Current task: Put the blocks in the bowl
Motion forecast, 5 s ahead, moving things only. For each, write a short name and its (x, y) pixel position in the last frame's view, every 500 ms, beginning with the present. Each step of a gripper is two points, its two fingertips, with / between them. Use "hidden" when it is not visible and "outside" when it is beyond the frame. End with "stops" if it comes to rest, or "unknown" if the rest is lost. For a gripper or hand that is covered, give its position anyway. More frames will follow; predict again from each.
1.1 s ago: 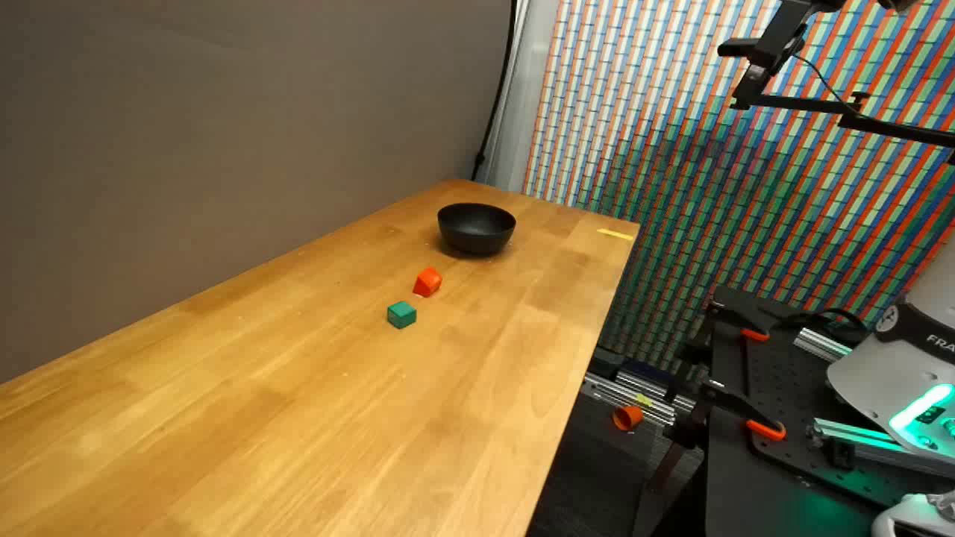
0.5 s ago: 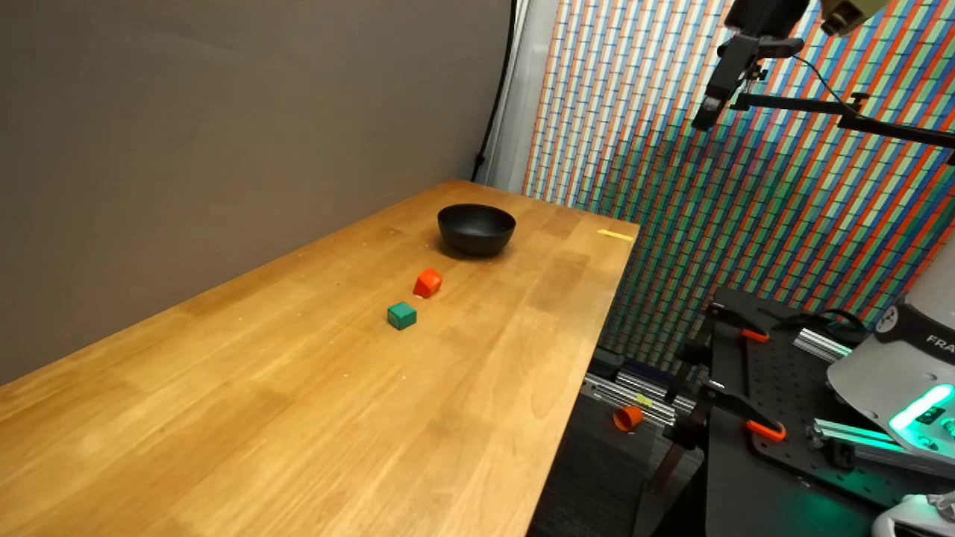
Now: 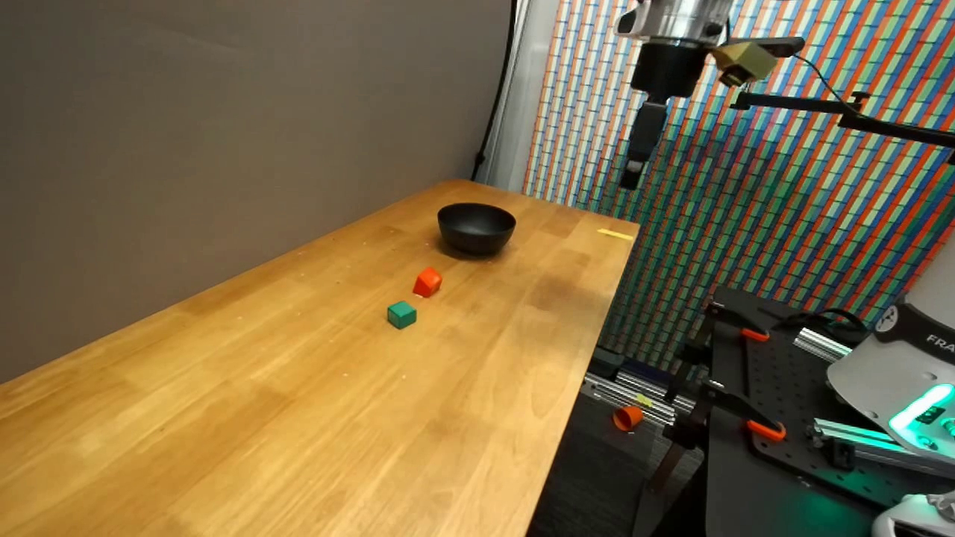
red block: (427, 282) (427, 282) (427, 282) (427, 282) (427, 282) (442, 232) (458, 183) (478, 208) (469, 225) stops
gripper: (630, 176)/(627, 189) (540, 211)/(531, 230) (465, 239)/(450, 260) (432, 260)/(414, 280) (441, 267)/(423, 286) (436, 268)/(427, 278) (457, 179)/(446, 189) (499, 170)/(480, 188) (472, 204)/(446, 217) (462, 250)/(433, 259) (443, 295)/(413, 311)

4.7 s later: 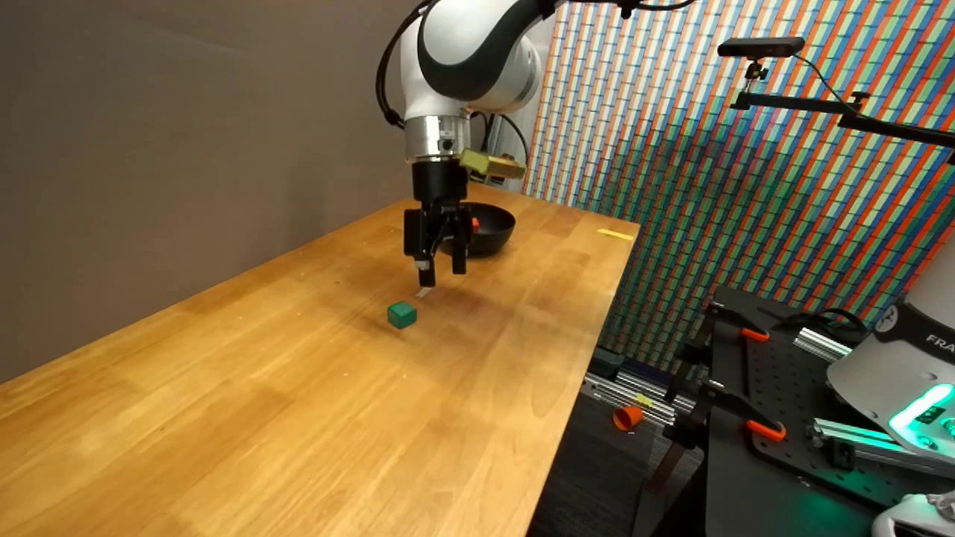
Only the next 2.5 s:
green block: (401, 315) (401, 315) (403, 315) (414, 283) (442, 256) (476, 233)
gripper: (459, 275)/(430, 287) (430, 301)/(398, 320) (420, 301)/(392, 322) (414, 294)/(399, 305) (452, 194)/(438, 203) (496, 179)/(471, 196)

